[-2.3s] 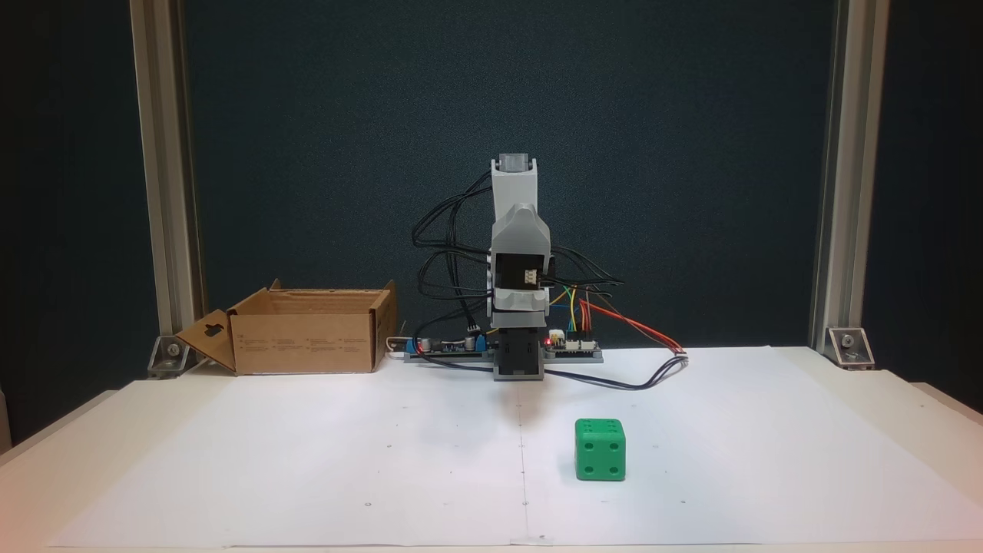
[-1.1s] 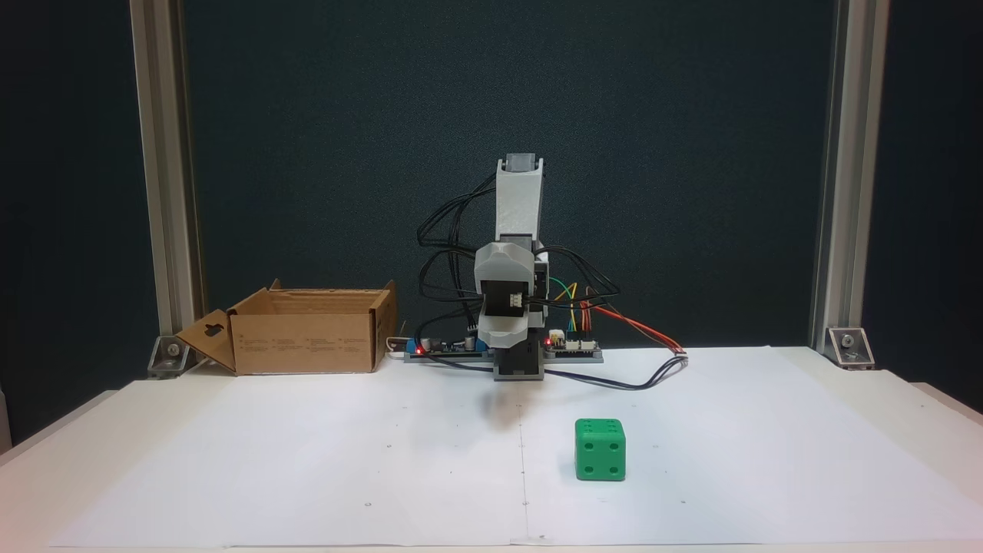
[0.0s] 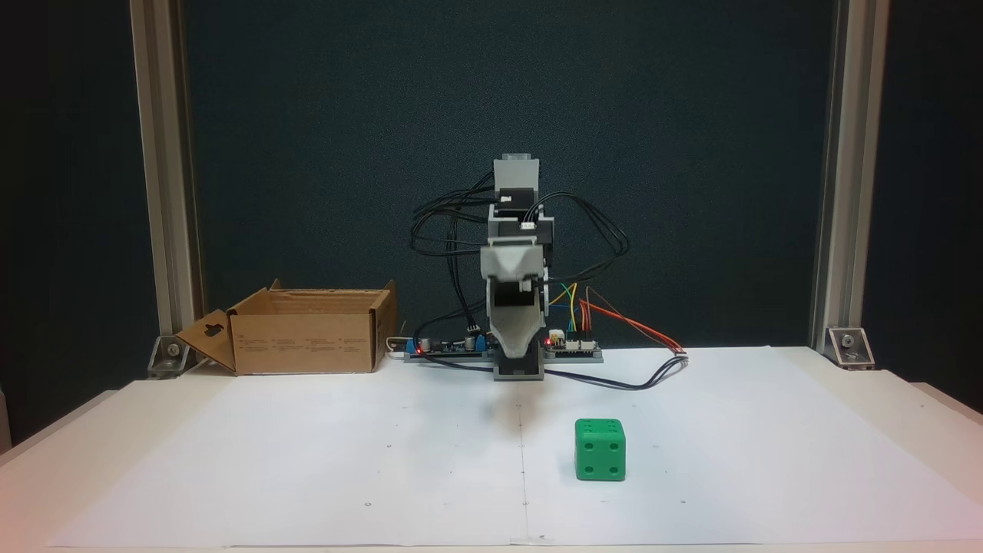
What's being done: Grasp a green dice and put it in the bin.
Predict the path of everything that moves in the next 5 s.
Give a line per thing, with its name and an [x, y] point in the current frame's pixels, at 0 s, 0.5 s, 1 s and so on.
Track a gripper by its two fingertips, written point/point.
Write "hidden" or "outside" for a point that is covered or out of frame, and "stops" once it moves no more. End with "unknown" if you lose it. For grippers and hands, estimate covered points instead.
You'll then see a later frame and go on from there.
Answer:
gripper: [515, 265]/[521, 324] [516, 248]/[527, 291] [527, 291]/[538, 310] [573, 313]/[572, 323] [616, 327]/[611, 332] [623, 340]/[622, 345] [595, 366]/[599, 360] [599, 380]/[603, 371] [600, 411]/[604, 394] [615, 434]/[614, 411] [617, 460]/[616, 433]

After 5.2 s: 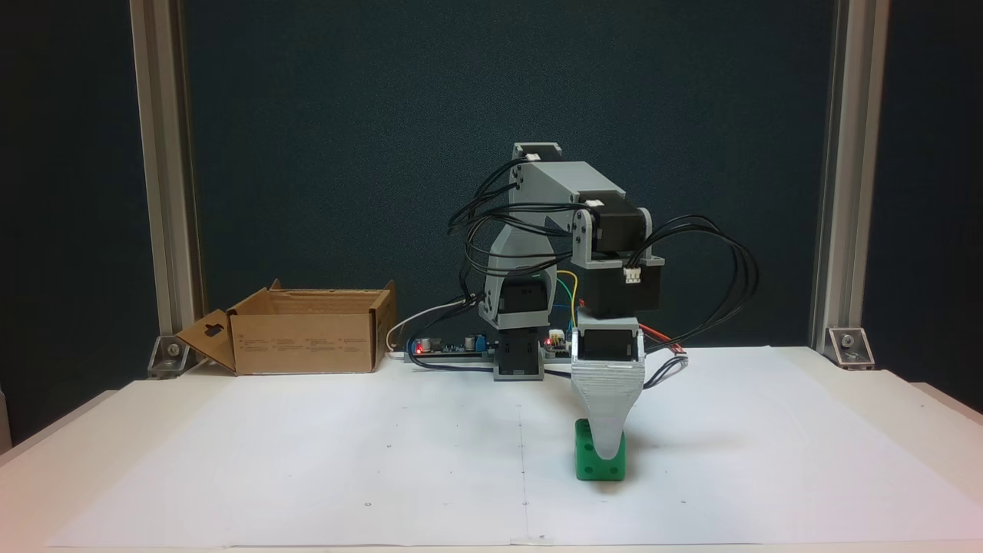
green dice: [601, 450] [601, 450] [601, 450] [601, 450] [585, 386] [570, 322] [509, 257] [382, 243] [305, 267] [304, 293] hidden
gripper: [618, 475]/[617, 446] [614, 490]/[614, 458] [599, 501]/[603, 466] [599, 502]/[603, 474] [602, 495]/[604, 478] [576, 370]/[582, 367] [512, 258]/[527, 268] [319, 244]/[346, 257] [261, 261]/[284, 272] [289, 303]/[310, 308] [240, 266]/[274, 285]

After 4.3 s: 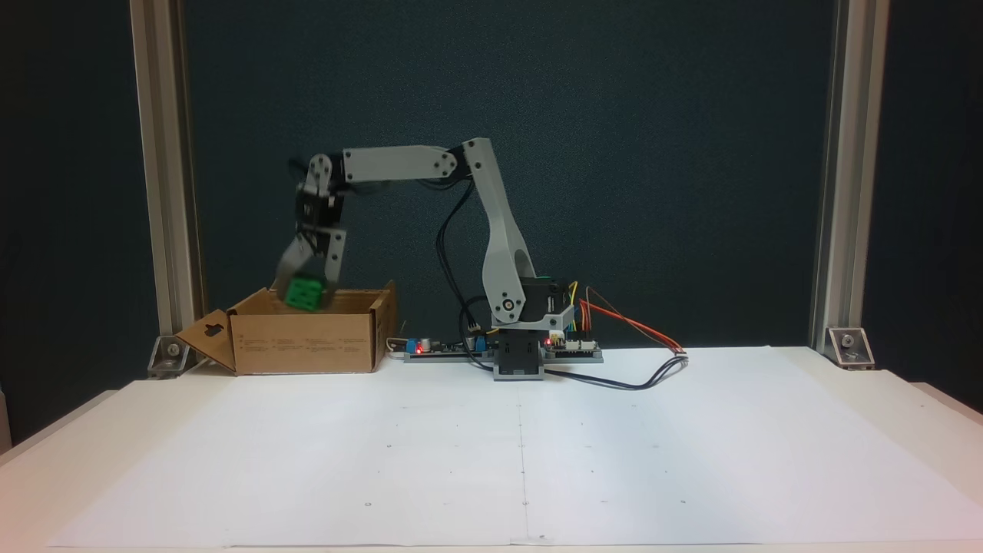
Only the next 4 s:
gripper: [283, 290]/[305, 297] [267, 293]/[304, 304] [198, 153]/[227, 193] [344, 118]/[375, 189] [507, 242]/[512, 295] [517, 259]/[520, 321] [519, 237]/[522, 305] stops

